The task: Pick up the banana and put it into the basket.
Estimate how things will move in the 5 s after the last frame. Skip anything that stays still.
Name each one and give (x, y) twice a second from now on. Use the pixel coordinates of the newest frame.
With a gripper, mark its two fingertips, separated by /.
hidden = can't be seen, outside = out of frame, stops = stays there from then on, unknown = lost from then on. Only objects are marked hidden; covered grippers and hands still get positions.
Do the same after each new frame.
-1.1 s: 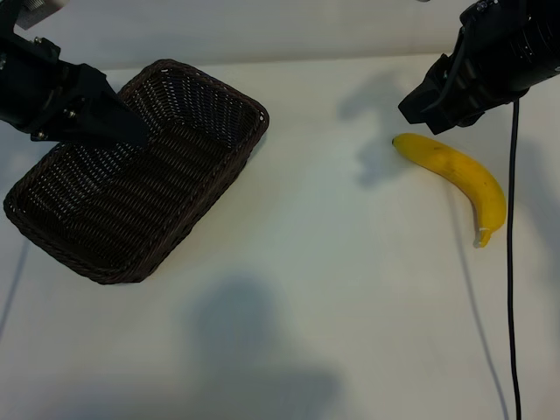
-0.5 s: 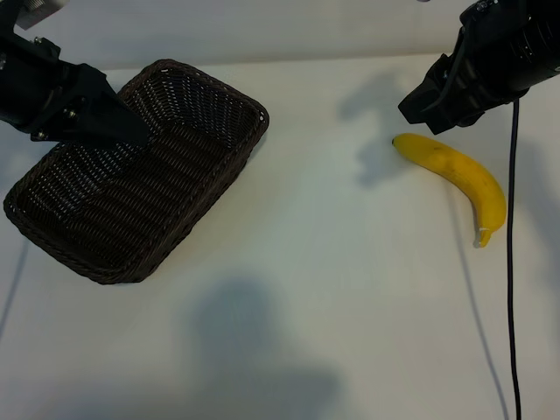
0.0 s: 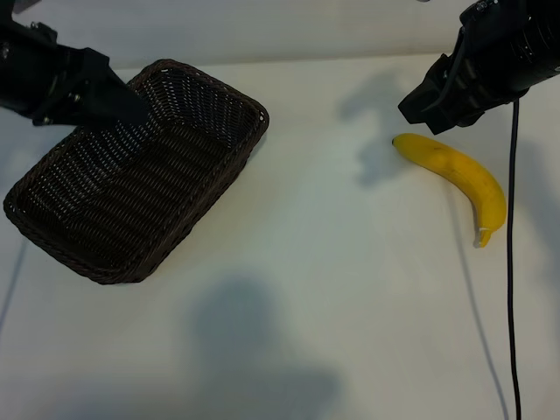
dark brown wicker basket: (137, 171) (137, 171) (137, 171) (137, 171) (140, 172) (159, 159) (190, 157) (223, 162) (255, 166) (266, 168) (266, 168)
robot's left gripper: (119, 118)/(149, 112) outside/(23, 172) outside (10, 245)/(33, 213) (34, 254)/(52, 227) (51, 185)/(65, 169) (108, 115)/(128, 108) (162, 145)/(180, 141) (165, 146)/(186, 141) (151, 148)/(180, 140) (110, 116)/(140, 108)
robot's right gripper: (408, 111)/(433, 86) (408, 111)/(433, 86) (408, 111)/(433, 86) (408, 111)/(433, 86) (408, 110)/(433, 86) (404, 110)/(430, 86) (404, 110)/(429, 86) (404, 110)/(429, 86) (403, 102)/(429, 78) (403, 101)/(429, 77) (401, 94)/(428, 70)

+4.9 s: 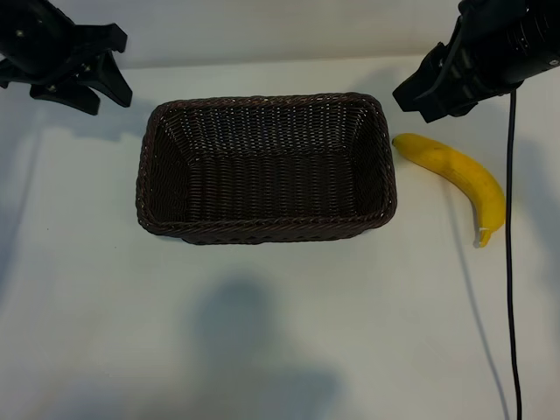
yellow banana: (460, 177) (460, 177) (460, 177) (462, 175) (462, 173) (470, 114) (353, 98) (325, 139) (316, 175) (312, 171) (312, 171)
robot's left gripper: (101, 107)/(133, 100) (119, 164)/(147, 157) (125, 160)/(152, 153) (125, 160)/(153, 152) (125, 158)/(153, 151) (125, 158)/(153, 150) (125, 159)/(153, 151) (126, 160)/(153, 152) (126, 160)/(153, 152) (138, 149)/(164, 141) (138, 150)/(164, 142)
robot's right gripper: (402, 99)/(428, 75) (437, 128)/(459, 98) (471, 148)/(497, 127) (443, 176)/(464, 157) (446, 189)/(466, 170) (448, 139)/(472, 123) (322, 116)/(344, 104) (296, 154)/(318, 141) (296, 148)/(326, 132) (329, 103)/(358, 78) (348, 114)/(373, 85)

